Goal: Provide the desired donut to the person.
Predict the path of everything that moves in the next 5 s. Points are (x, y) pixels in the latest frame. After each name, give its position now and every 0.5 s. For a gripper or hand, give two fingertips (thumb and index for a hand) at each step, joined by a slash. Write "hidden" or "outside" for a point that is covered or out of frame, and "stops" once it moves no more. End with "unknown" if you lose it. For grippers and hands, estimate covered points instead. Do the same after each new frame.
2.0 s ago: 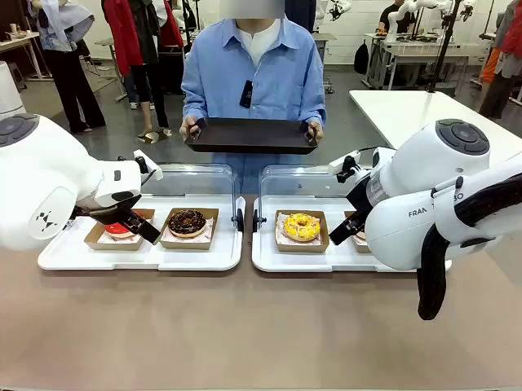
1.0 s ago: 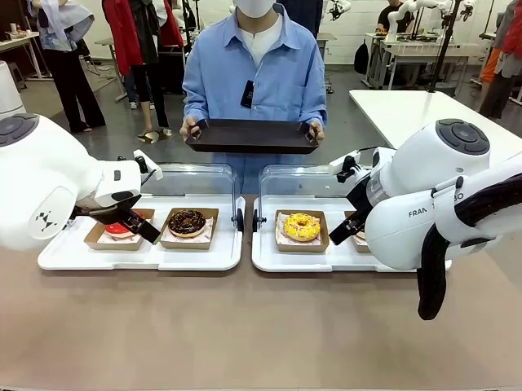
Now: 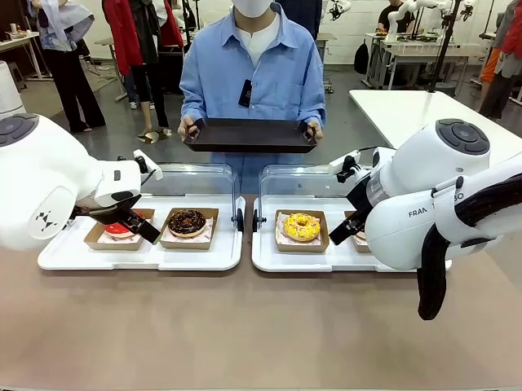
hand on the right: (308, 125)/(312, 134) (308, 125)/(312, 134) (308, 126)/(312, 136) (309, 126)/(312, 136) (309, 126)/(312, 136) (308, 125)/(312, 135) (308, 123)/(313, 134) (306, 122)/(312, 134) (305, 121)/(311, 134) (314, 119)/(313, 135) (347, 103)/(350, 119)
robot's left gripper: (157, 241)/(131, 223) (151, 231)/(124, 213) (95, 185)/(69, 160) (87, 178)/(62, 153) (85, 181)/(70, 160) (8, 160)/(35, 151) outside outside outside stops
robot's right gripper: (361, 222)/(334, 241) (366, 215)/(338, 234) (418, 180)/(385, 202) (435, 176)/(400, 200) (427, 178)/(398, 202) (447, 199)/(458, 224) (493, 196)/(516, 221) (519, 189)/outside outside stops

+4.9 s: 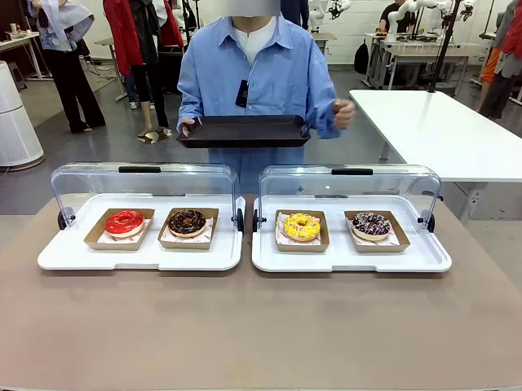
black serving tray: (244, 131) (245, 132) (250, 132) (242, 134) (234, 136) (231, 138) (233, 138) (239, 137) stops
hand on the left: (194, 122)/(187, 134) (196, 122)/(188, 134) (204, 121)/(195, 133) (193, 123)/(185, 135) (185, 125)/(177, 138) (181, 127)/(173, 140) (184, 125)/(176, 139) (190, 125)/(182, 138) stops
hand on the right: (335, 103)/(337, 119) (396, 106)/(400, 118) (392, 128)/(396, 155) (382, 128)/(388, 157) (376, 128)/(385, 157) (372, 126)/(383, 157) (369, 126)/(380, 157) (368, 128)/(374, 155) (370, 127)/(379, 156) stops
robot's right gripper: outside outside outside outside outside (503, 195)/outside (441, 210)/(458, 234) (427, 216)/(442, 239) (425, 217)/(440, 240) (428, 207)/(440, 236) (416, 222)/(425, 254)

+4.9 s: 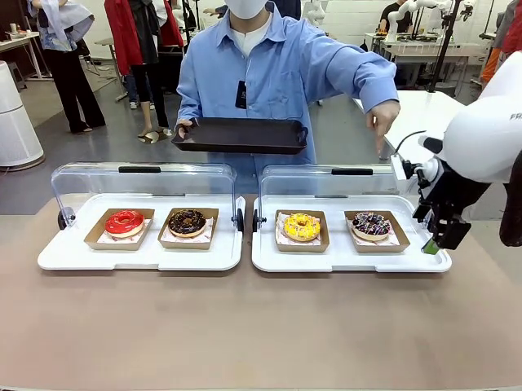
hand on the right: (369, 126)/(379, 156) (371, 126)/(380, 155) (372, 126)/(380, 155) (372, 127)/(380, 157) (373, 128)/(381, 157) (373, 128)/(381, 157) (373, 128)/(381, 157) (373, 127)/(381, 156) (372, 127)/(380, 156) (373, 128)/(381, 156) (362, 129)/(367, 152)
robot's right gripper: (418, 220)/(427, 252) (409, 223)/(416, 252) (408, 222)/(415, 250) (407, 222)/(415, 250) (403, 225)/(413, 251) (398, 228)/(408, 253) (397, 233)/(406, 257) (395, 235)/(404, 258) (393, 242)/(399, 256) (394, 246)/(397, 255) (395, 250)/(395, 250)

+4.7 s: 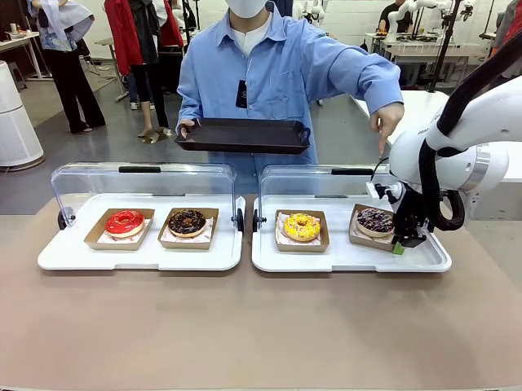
chocolate donut with white and purple drizzle in a cardboard box: (377, 226) (372, 225) (367, 223) (379, 229) (392, 201) (384, 169) (385, 166) (385, 166) (377, 160) (339, 127) (308, 105)
black serving tray: (243, 135) (242, 136) (241, 137) (245, 136) (244, 133) (244, 131) (245, 145) (245, 152) stops
hand on the left: (193, 124)/(185, 135) (193, 124)/(184, 136) (192, 125)/(183, 137) (194, 123)/(185, 135) (192, 121)/(185, 132) (185, 119)/(177, 131) (178, 131)/(170, 146) (174, 136)/(167, 152) (173, 136)/(166, 152) stops
hand on the right: (374, 129)/(381, 156) (353, 129)/(358, 150) (332, 130)/(335, 143) (311, 129)/(315, 141) (305, 125)/(311, 136) (309, 123)/(315, 135) (317, 133)/(324, 148) (319, 138)/(327, 156) (322, 138)/(328, 155) (326, 136)/(329, 154) (330, 134)/(329, 153)
robot's right gripper: (395, 250)/(396, 252) (395, 250)/(395, 250) (390, 245)/(390, 246) (406, 247)/(406, 248) (437, 223)/(438, 224) (423, 176)/(423, 176) (427, 179)/(428, 180) (427, 179)/(428, 180) (427, 179)/(428, 180) (410, 158)/(411, 159) (336, 117)/(336, 117)

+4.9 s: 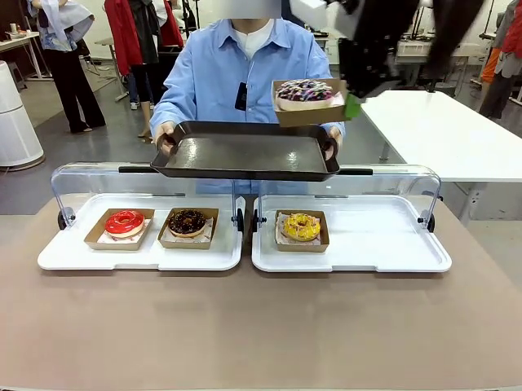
chocolate donut with white and purple drizzle in a cardboard box: (309, 101) (303, 119) (298, 137) (293, 148) (290, 148) (287, 148) (286, 148) (287, 140) (288, 124) stops
black serving tray: (245, 150) (245, 150) (245, 150) (244, 150) (242, 150) (239, 150) (238, 150) (240, 143) (245, 128) (249, 132) (251, 131)
hand on the left: (171, 133)/(167, 149) (171, 132)/(167, 149) (171, 132)/(167, 148) (170, 132)/(166, 149) (167, 133)/(164, 150) (165, 133)/(162, 151) (164, 133)/(161, 150) (167, 127)/(164, 143) (178, 112)/(174, 129) (189, 119)/(186, 131) (193, 119)/(191, 130)
hand on the right: (330, 134)/(329, 153) (330, 134)/(329, 153) (329, 134)/(329, 153) (327, 134)/(328, 152) (322, 134)/(324, 152) (317, 134)/(320, 152) (316, 134)/(319, 152) (317, 125)/(321, 142) (316, 110)/(322, 125) (308, 121)/(313, 133) (306, 116)/(312, 130)
robot's right gripper: (348, 116)/(348, 116) (321, 133)/(322, 134) (325, 148)/(325, 148) (313, 154)/(323, 166) (312, 146)/(323, 164) (310, 146)/(320, 165) (312, 148)/(323, 165) (364, 136)/(382, 154) (425, 171)/(443, 197) stops

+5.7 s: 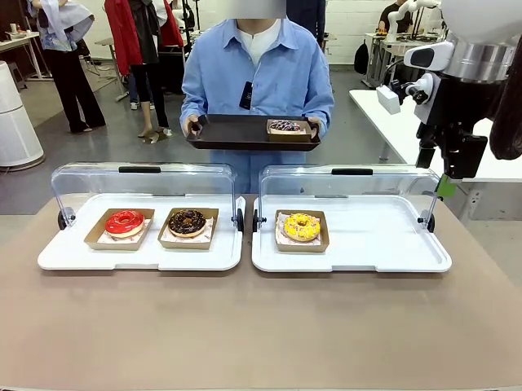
chocolate donut with white and purple drizzle in a cardboard box: (289, 129) (290, 131) (291, 131) (292, 131) (292, 130) (291, 129) (291, 127) (286, 125) (280, 126) stops
black serving tray: (254, 132) (255, 133) (256, 133) (257, 133) (256, 132) (256, 132) (257, 129) (251, 127) (245, 129) stops
hand on the left: (197, 120)/(194, 131) (198, 120)/(195, 132) (199, 120)/(196, 132) (200, 120)/(197, 133) (194, 118)/(192, 133) (163, 113)/(170, 136) (98, 126)/(79, 139) (96, 131)/(89, 159) (90, 133)/(84, 161) (90, 132)/(85, 160) (91, 129)/(86, 156)
hand on the right: (309, 119)/(314, 132) (311, 120)/(315, 133) (313, 120)/(316, 133) (314, 121)/(317, 134) (314, 120)/(317, 133) (313, 120)/(316, 133) (314, 116)/(316, 129) (308, 114)/(312, 127) (301, 116)/(305, 128) stops
robot's right gripper: (424, 169)/(443, 195) (471, 161)/(504, 186) (514, 148)/outside (514, 163)/outside stops

